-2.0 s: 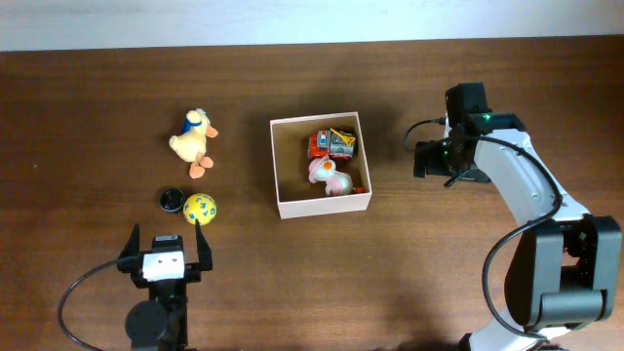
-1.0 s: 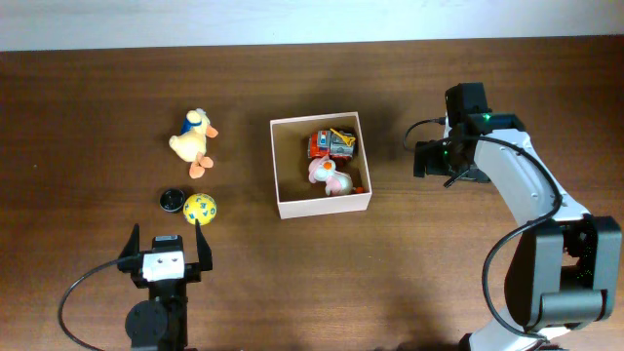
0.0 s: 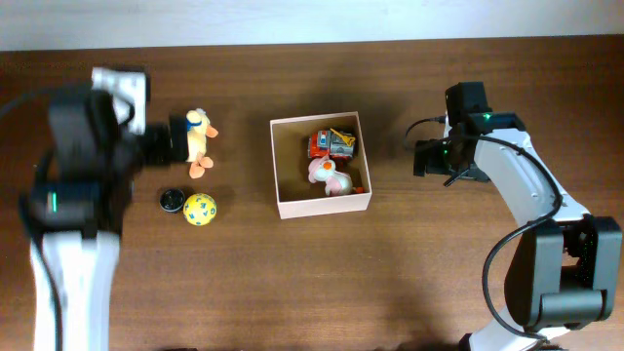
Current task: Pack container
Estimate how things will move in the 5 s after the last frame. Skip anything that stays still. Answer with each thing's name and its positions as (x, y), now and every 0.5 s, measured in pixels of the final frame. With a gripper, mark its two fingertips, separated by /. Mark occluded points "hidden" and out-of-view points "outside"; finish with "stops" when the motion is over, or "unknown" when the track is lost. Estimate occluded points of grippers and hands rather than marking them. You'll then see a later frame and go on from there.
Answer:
yellow plush duck: (194, 143) (195, 143) (195, 143) (212, 137) (253, 122) (288, 116) (298, 148) (300, 153) (300, 155) (300, 160) (300, 164)
robot's left gripper: (117, 118)/(179, 120) (151, 103)/(201, 111) (177, 129)/(217, 141) (193, 144)/(195, 145) (198, 82)/(205, 83) (288, 117)/(295, 117) (293, 143)/(300, 143) (290, 140)/(297, 140) (285, 149)/(293, 148) (287, 154)/(295, 153) (289, 158)/(297, 157)

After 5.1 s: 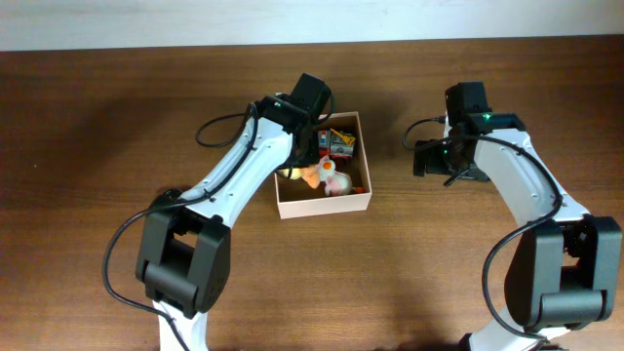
yellow plush duck: (300, 165) (299, 168) (295, 172) (291, 175) (283, 175) stops
open pale cardboard box: (320, 165) (319, 165) (317, 165) (314, 165) (308, 166) stops
robot's left gripper: (290, 158)/(297, 157) (285, 158)/(304, 157) (280, 155)/(312, 154) (271, 153)/(304, 154) (233, 137)/(276, 136) (158, 171)/(198, 153) (143, 191)/(174, 167) (141, 198)/(181, 173) (158, 215)/(190, 196) (167, 213)/(186, 202) (167, 211)/(186, 200)

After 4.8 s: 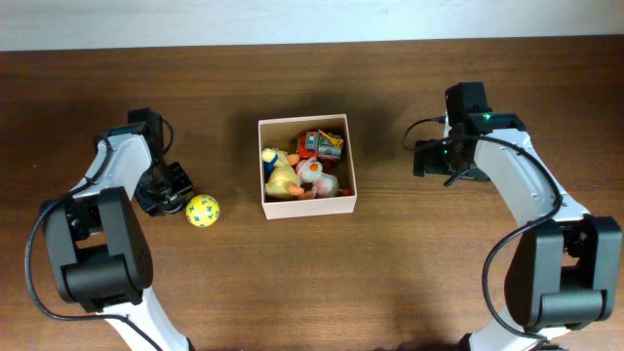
small black round cap: (172, 200) (168, 185) (167, 141) hidden hidden hidden hidden hidden hidden hidden hidden
robot's left gripper: (167, 213)/(186, 202) (163, 200)/(182, 189) (162, 149)/(182, 139) (219, 122)/(241, 117) (266, 154)/(289, 155) (280, 164)/(303, 168) (292, 165)/(315, 169) (294, 167)/(316, 172) (291, 168)/(313, 172) (298, 169)/(320, 173) (300, 175)/(321, 179)

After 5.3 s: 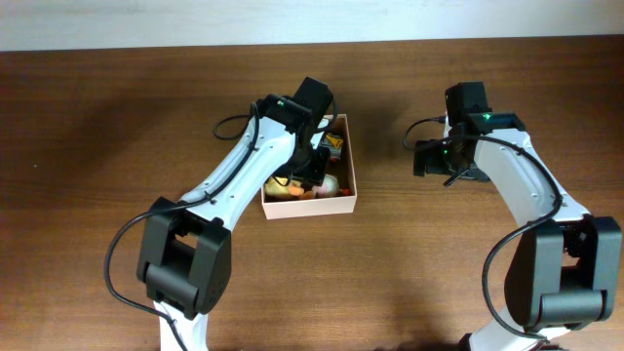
yellow ball with blue marks: hidden hidden hidden (203, 211) (198, 233) (193, 254) (192, 291) (193, 338) (193, 330) (193, 322) (193, 314)
robot's left gripper: (297, 173)/(320, 179) (293, 173)/(324, 180) (270, 162)/(300, 165) (214, 167)/(246, 163) (208, 177)/(239, 173) (188, 190)/(221, 184) (173, 204)/(209, 193) (176, 259)/(213, 245) (187, 282)/(224, 269) (193, 276)/(229, 263) (196, 285)/(234, 272)

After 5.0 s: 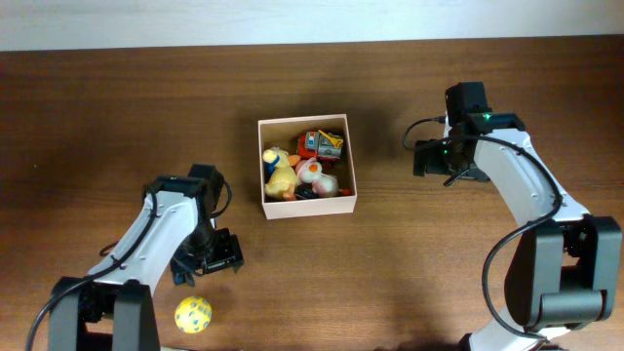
yellow ball with blue marks: (193, 314) (203, 311) (213, 308) (220, 297) (225, 285) (227, 174) (284, 119) hidden (302, 157) (307, 169) (312, 177)
robot's left gripper: (196, 285)/(234, 272) (192, 293)/(234, 280) (196, 315)/(239, 300) (210, 316)/(235, 307) (219, 290)/(234, 285) (208, 161)/(225, 157) (281, 123)/(298, 125) (292, 143)/(307, 146) (294, 147)/(309, 149) (291, 151)/(326, 158) (295, 153)/(321, 159)

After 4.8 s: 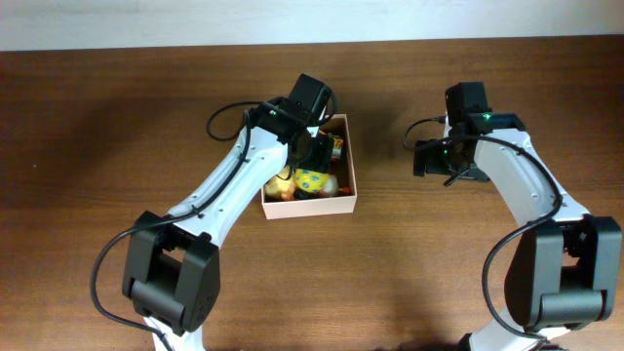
robot's left gripper: (293, 152)/(324, 158) (313, 164)/(313, 164) (314, 169)/(314, 169) (312, 174)/(312, 174) (313, 174)/(313, 174) (314, 173)/(314, 173) (309, 169)/(318, 171) (301, 145)/(316, 148) (285, 154)/(325, 162) (291, 165)/(329, 173) (310, 173)/(324, 177)

